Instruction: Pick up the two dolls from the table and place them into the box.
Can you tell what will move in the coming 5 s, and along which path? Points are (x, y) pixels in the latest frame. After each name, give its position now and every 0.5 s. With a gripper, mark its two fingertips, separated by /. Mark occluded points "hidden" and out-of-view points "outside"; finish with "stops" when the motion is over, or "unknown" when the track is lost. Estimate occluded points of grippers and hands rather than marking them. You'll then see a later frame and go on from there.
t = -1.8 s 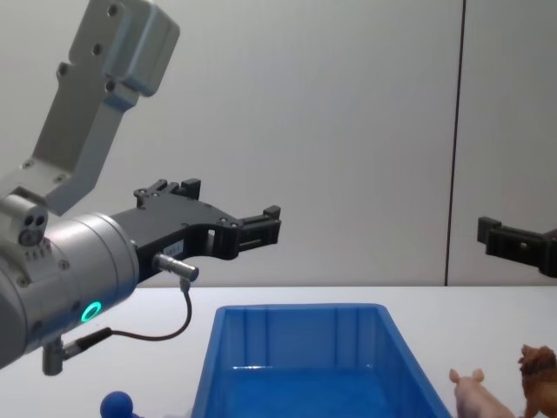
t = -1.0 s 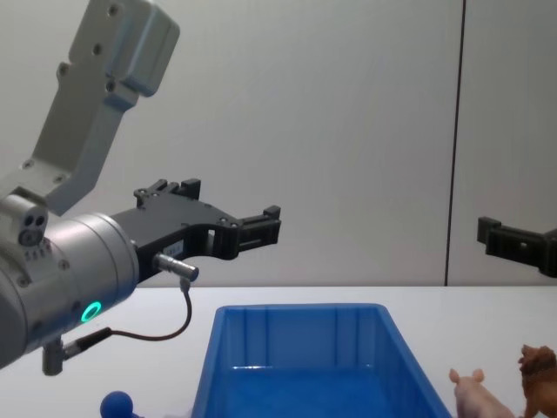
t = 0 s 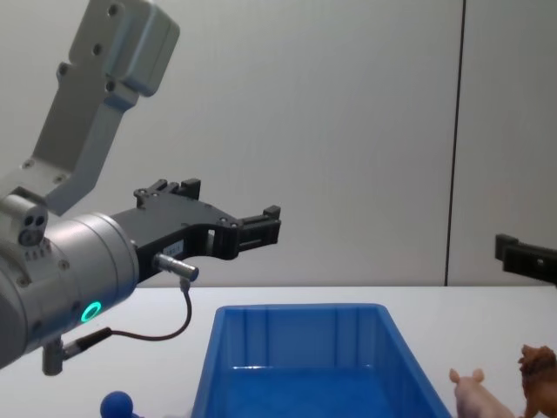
brown toy lion: (548, 392) (548, 392) (548, 392) (548, 392) (548, 392) (548, 392) (541, 367) (527, 307) (476, 262) (424, 315) (372, 368)
right gripper: (501, 247)/(555, 238) (524, 286)/(555, 274) (547, 324)/(555, 310) (542, 362)/(555, 345) (535, 395)/(555, 377) (534, 413)/(555, 403) (532, 393)/(555, 384) (519, 336)/(552, 324) (466, 291)/(500, 280) (411, 302)/(447, 291) (355, 313)/(394, 303)

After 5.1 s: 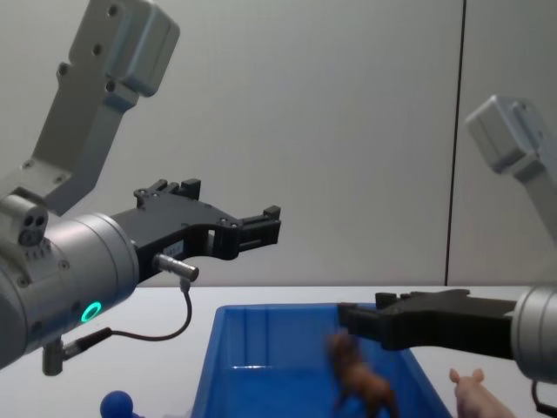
brown toy lion: (361, 379) (371, 385) (379, 390) stops
pink toy pig: (481, 405) (481, 405) (481, 405) (481, 405) (481, 405) (481, 405) (481, 405) (480, 402) (475, 385) (448, 323) (382, 280)
right gripper: (344, 315)/(383, 305) (352, 298)/(411, 284) (366, 292)/(440, 274) (401, 326)/(478, 308) (435, 361)/(516, 342) (456, 398)/(537, 381) (462, 416)/(532, 410) (475, 414)/(518, 410) (463, 396)/(499, 387) (432, 334)/(467, 323) (367, 291)/(403, 281)

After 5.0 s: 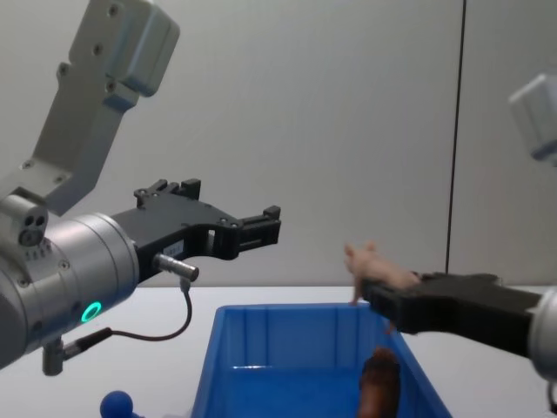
pink toy pig: (382, 280) (283, 408) stops
blue rubber toy: (119, 416) (119, 416) (119, 416) (119, 416) (119, 416) (119, 416) (119, 416) (119, 416) (119, 414) (120, 404) (134, 352)
left gripper: (193, 188)/(273, 219) (193, 188)/(273, 219) (193, 188)/(273, 219) (192, 189)/(272, 221) (180, 202)/(259, 232) (129, 253)/(208, 281) (87, 311)/(165, 339) (78, 353)/(149, 380) (93, 382)/(141, 400) (104, 379)/(137, 391) (120, 329)/(147, 338)
right gripper: (367, 291)/(403, 281) (318, 287)/(374, 277) (361, 274)/(430, 264) (402, 261)/(481, 252) (433, 253)/(514, 244) (440, 251)/(522, 243) stops

